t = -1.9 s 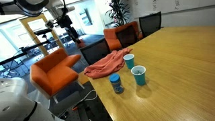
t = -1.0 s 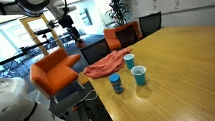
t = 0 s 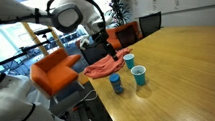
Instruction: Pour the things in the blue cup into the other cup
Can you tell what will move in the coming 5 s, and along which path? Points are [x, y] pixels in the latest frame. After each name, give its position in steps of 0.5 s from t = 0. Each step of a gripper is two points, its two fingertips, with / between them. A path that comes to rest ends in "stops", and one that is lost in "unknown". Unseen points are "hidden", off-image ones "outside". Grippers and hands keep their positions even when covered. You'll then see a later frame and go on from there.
teal paper cup: [139, 75] [139, 75] [139, 75] [139, 75] [139, 75] [139, 75] [139, 76] [141, 74] [141, 63] [138, 53] [140, 53]
gripper: [117, 59]/[111, 54] [127, 71]/[121, 64] [129, 72]/[123, 65] [136, 76]/[130, 68] [142, 78]/[136, 70] [146, 79]/[140, 72] [145, 77]/[143, 74] [144, 72]/[144, 72] [144, 59]/[144, 59] [139, 48]/[139, 48] [140, 47]/[140, 47]

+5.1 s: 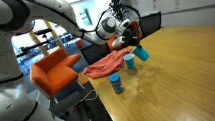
teal paper cup: [140, 53] [141, 52] [142, 52] [140, 49] [138, 47] [137, 47] [136, 49] [136, 49] [136, 50] [135, 49] [135, 47]
gripper: [141, 47]/[140, 47] [141, 48]/[140, 49] [141, 46]/[141, 47] [138, 43]/[137, 43] [135, 42]/[134, 42] [134, 42]/[133, 43] [132, 44]/[132, 45] [131, 45]/[131, 45] [131, 45]/[131, 46] [131, 45]/[131, 46] [130, 44]/[130, 44]

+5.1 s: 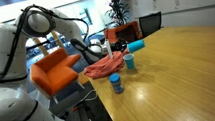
teal paper cup: [135, 46] [135, 45] [134, 43] [134, 42] [137, 41] [142, 40] [143, 45] [144, 51] [145, 57] [148, 54] [150, 53]
gripper: [130, 43]/[130, 44] [130, 41]/[130, 42] [129, 41]/[129, 41] [128, 40]/[128, 40] [128, 40]/[128, 40] [133, 39]/[133, 39] [144, 32]/[144, 32] [148, 40]/[148, 40] [146, 51]/[145, 51] [148, 50]/[148, 50] [151, 49]/[151, 49]

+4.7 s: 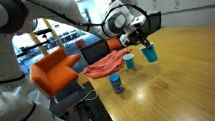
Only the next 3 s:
teal paper cup: [149, 52] [150, 54] [153, 57] [154, 61] [155, 67] [155, 69] [155, 69]
gripper: [150, 49]/[150, 49] [151, 50]/[151, 50] [154, 56]/[154, 56] [155, 60]/[155, 60] [156, 67]/[156, 66] [157, 70]/[156, 66] [157, 52]/[153, 43]

